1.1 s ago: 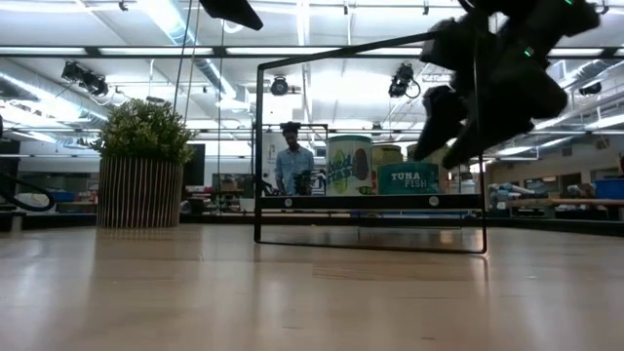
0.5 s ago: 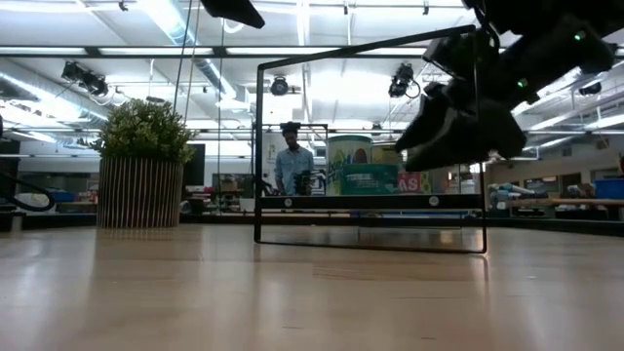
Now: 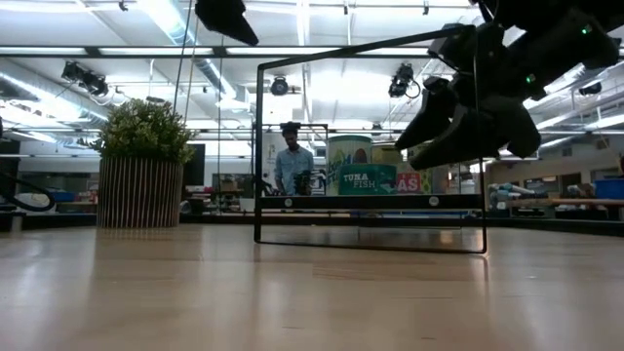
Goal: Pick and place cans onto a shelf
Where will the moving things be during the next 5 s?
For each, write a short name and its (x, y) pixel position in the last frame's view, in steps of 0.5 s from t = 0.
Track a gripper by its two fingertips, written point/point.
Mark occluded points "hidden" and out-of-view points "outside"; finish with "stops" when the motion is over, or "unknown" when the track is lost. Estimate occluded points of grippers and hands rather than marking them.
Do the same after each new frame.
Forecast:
teal tuna fish can: (368, 181) (368, 181) (368, 181) (368, 181) (368, 181) (338, 181) stops
robot's left gripper: (258, 39)/(246, 7) (244, 25)/outside (258, 105)/(226, 90) (250, 116)/(225, 102) (254, 115)/(231, 104) (253, 115)/(231, 104) (233, 129)/(204, 114) (208, 70)/(191, 53) (214, 53)/(210, 46) (187, 59)/(187, 59) (169, 63)/(169, 63)
robot's right gripper: (413, 165)/(398, 146) (429, 151)/(419, 130) (446, 151)/(424, 134) (416, 166)/(411, 163) (407, 178)/(406, 178) (373, 187)/(373, 186) (390, 176)/(389, 175) (422, 102)/(422, 102) (450, 45)/(450, 45) (460, 29)/(459, 29) (474, 45)/(474, 45)

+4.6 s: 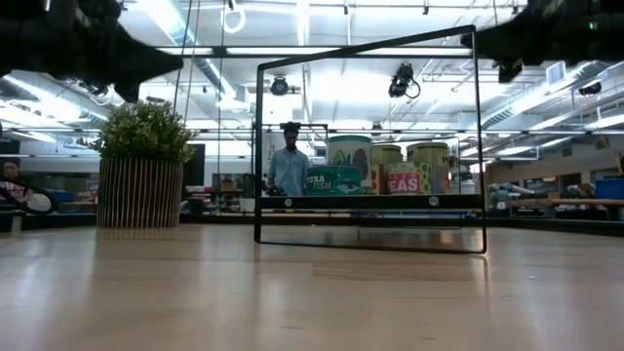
robot's left gripper: (183, 63)/(182, 63) (166, 66)/(166, 65) (157, 64)/(157, 64) (163, 70)/(163, 70) (169, 72)/(169, 72) stops
robot's right gripper: (460, 35)/(460, 35) (479, 44)/(479, 44) (480, 58)/(480, 58) (474, 78)/(474, 78) stops

